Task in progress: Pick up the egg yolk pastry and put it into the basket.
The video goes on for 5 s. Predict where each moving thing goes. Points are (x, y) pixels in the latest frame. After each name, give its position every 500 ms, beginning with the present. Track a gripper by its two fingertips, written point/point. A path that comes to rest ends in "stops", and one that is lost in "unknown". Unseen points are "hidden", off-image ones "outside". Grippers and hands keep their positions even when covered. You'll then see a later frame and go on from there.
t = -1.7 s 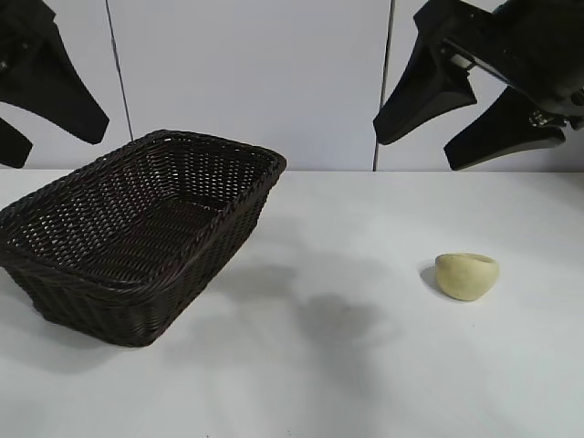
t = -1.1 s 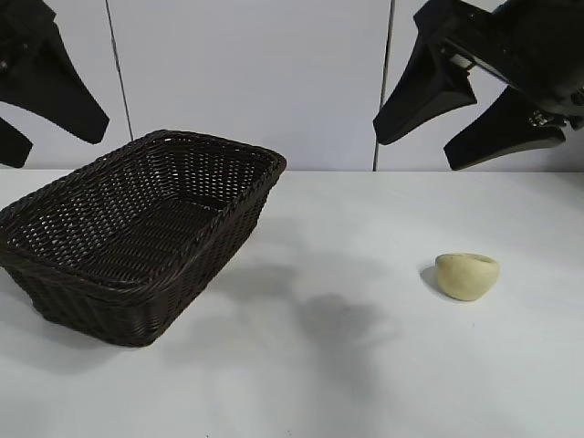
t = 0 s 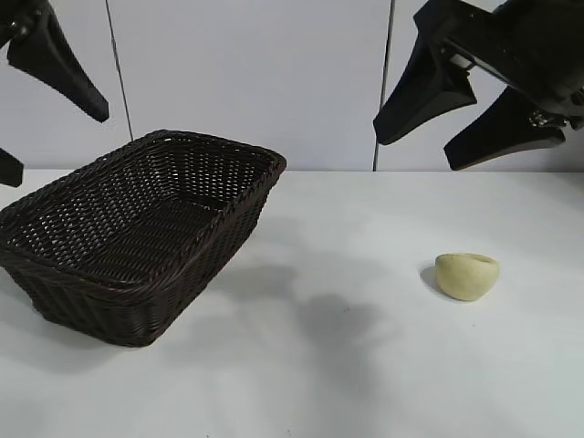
dark brown wicker basket: (141, 237) (141, 237) (141, 237) (141, 237) (151, 237) (163, 234) (195, 204) (208, 183) (212, 208) (225, 237) (229, 254)
left gripper: (104, 119)/(18, 183) (101, 169)/(19, 236) (97, 219)/(19, 288) (94, 270)/(19, 341) (78, 270)/(41, 317) (68, 255)/(55, 287) (83, 222)/(69, 239) (84, 202)/(65, 206) (92, 208)/(72, 211) (112, 231)/(92, 233) (121, 247)/(99, 248)

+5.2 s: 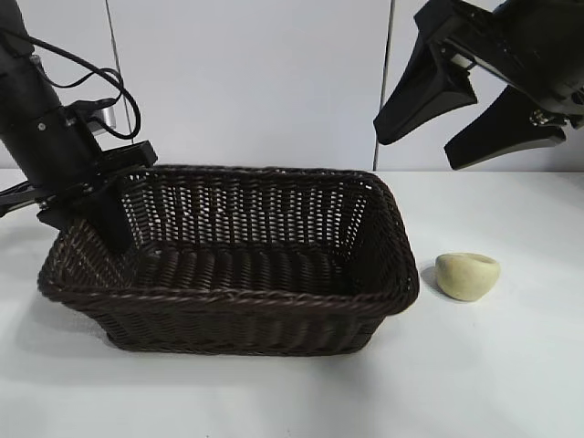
left gripper: (123, 253)/(100, 254) (137, 222)/(62, 233) (104, 145)/(33, 156) outside outside outside outside outside outside outside outside
right gripper: (380, 140)/(451, 164) (380, 140)/(452, 164) (380, 141)/(452, 165) (380, 141)/(452, 165) (380, 143)/(452, 168) (381, 147)/(453, 171) (381, 147)/(453, 171) (381, 147)/(453, 171) (381, 147)/(453, 171) (414, 127)/(491, 145) (476, 167)/(551, 176)

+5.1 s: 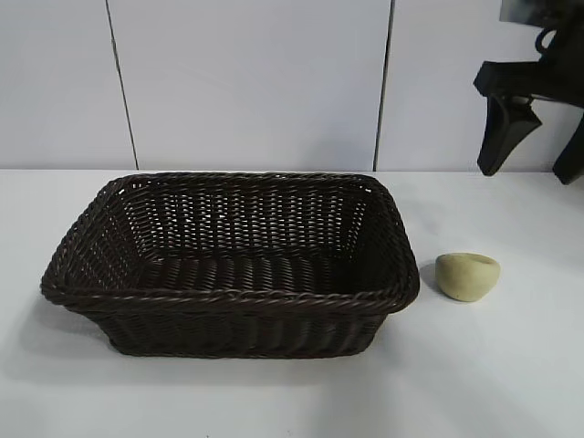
pale yellow egg yolk pastry: (466, 276) (466, 276) (467, 276) (470, 274) (477, 247) (499, 148) (470, 134) (343, 139) (262, 162) (248, 221) (250, 261)
right gripper: (485, 173)/(561, 181) (448, 216)/(518, 229) (437, 267)/(502, 280) (445, 263)/(494, 268) (465, 241)/(489, 236) (484, 145)/(510, 138) (455, 129)/(483, 124) (328, 133)/(357, 128) (249, 156)/(277, 151) (238, 218)/(263, 213) (236, 252)/(263, 246)

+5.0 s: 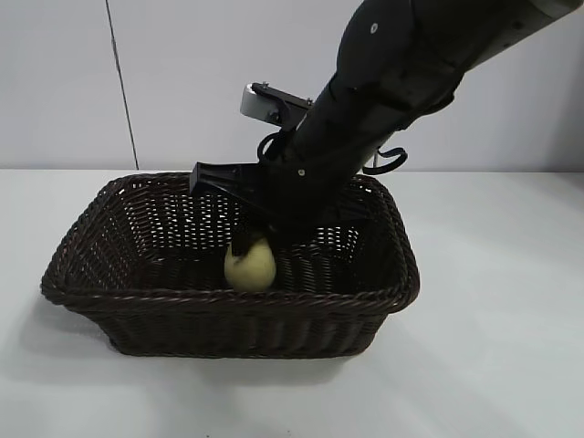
pale yellow egg yolk pastry: (250, 265) (255, 275) (257, 276) stops
right gripper: (236, 255)/(263, 249) (208, 248)/(277, 249) (241, 188)/(313, 187) (319, 178)/(392, 172) (392, 164)/(463, 163) (464, 157)/(536, 159) (543, 149)/(582, 152) outside outside outside outside

